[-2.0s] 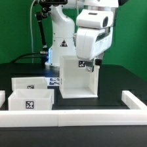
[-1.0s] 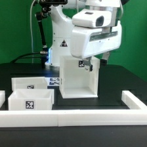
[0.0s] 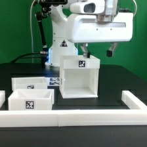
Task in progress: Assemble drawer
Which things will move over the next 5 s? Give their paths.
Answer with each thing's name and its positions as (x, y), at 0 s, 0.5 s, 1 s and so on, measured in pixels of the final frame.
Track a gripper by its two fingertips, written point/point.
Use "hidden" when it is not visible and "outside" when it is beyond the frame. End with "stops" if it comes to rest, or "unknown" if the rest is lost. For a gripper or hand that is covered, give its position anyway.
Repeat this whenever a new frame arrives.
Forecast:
white drawer housing: (79, 77) (79, 77) (79, 77) (79, 77) (79, 77) (80, 77) (81, 78) (88, 82) (95, 85) stops
gripper: (89, 58)/(108, 57) (85, 53)/(104, 53) (85, 59)/(103, 58) (86, 64)/(104, 63) (90, 64)/(100, 63) (95, 64)/(96, 63) (96, 64)/(97, 64) (104, 68)/(105, 68) (111, 70)/(113, 70) (111, 70)/(113, 70) (113, 70)/(114, 70)

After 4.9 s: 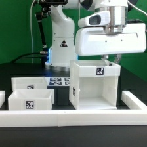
white drawer housing: (95, 85) (98, 88) (100, 89) (100, 89) (101, 88) (104, 87) (107, 87) (112, 88) (115, 90) (116, 90) (116, 90)
gripper: (112, 70)/(113, 70) (118, 72)/(119, 72) (119, 72)/(121, 72) (120, 73)/(122, 72) (124, 71)/(126, 70) (121, 70)/(123, 70) (120, 69)/(121, 69) (120, 70)/(121, 69) (125, 72)/(126, 71) (123, 73)/(128, 71) (118, 69)/(134, 64)

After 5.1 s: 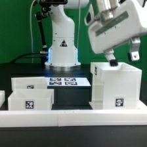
white drawer tray with knob: (31, 102) (31, 102) (31, 102) (31, 102) (31, 102) (31, 102) (31, 102) (31, 102) (31, 102) (30, 102) (26, 102)
gripper: (116, 65)/(133, 59) (107, 56)/(126, 48) (93, 57)/(120, 52) (88, 59)/(115, 55) (49, 65)/(75, 64) (50, 70)/(76, 67) (35, 85)/(61, 83) (34, 87)/(59, 85) (30, 98)/(55, 98) (32, 102)/(56, 102) (42, 102)/(47, 102)

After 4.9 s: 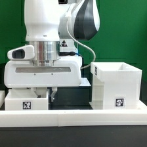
white drawer tray with knob: (27, 102) (23, 101) (24, 101) (28, 97) (39, 97) (44, 99) (58, 100) (67, 101) (74, 102) (79, 101) (77, 101)
gripper: (40, 102)/(49, 102) (44, 102)/(45, 102) (44, 100)/(46, 100) (45, 95)/(46, 95) (49, 95)/(50, 95) (49, 96)/(50, 95) (54, 96)/(54, 96) (57, 97)/(57, 96) (65, 98)/(65, 98) (70, 98)/(69, 97) (61, 98)/(61, 98)

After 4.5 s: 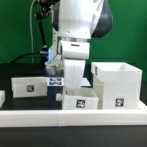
white drawer tray with knob: (79, 101) (77, 101) (74, 100) (75, 100) (77, 101) (82, 103) (81, 103) (83, 103) (83, 103) (83, 103) (86, 103)
gripper: (70, 98)/(69, 97) (61, 98)/(61, 98) (62, 98)/(62, 98) (63, 98)/(63, 98) (67, 97)/(67, 97) (70, 99)/(70, 98) (70, 100)/(70, 99) (72, 101)/(72, 100) (72, 100)/(72, 100) (73, 101)/(73, 100) (74, 101)/(73, 100)

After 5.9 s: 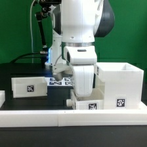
white drawer housing: (118, 91) (116, 90) (115, 90) (115, 90) (115, 90) (115, 90) (116, 90) (116, 90) (117, 90) stops
white drawer tray with knob: (90, 103) (88, 103) (88, 103) (88, 103) (88, 103) (88, 103) (89, 103) (90, 103) (92, 103) (97, 102) (102, 102)
gripper: (78, 101)/(78, 100) (76, 101)/(76, 100) (80, 100)/(76, 93) (77, 90)/(71, 83) (67, 94)/(61, 86) (58, 100)/(52, 91) (66, 106)/(60, 96) (72, 108)/(66, 98) (73, 109)/(68, 99) (83, 108)/(78, 99) (85, 109)/(79, 99)

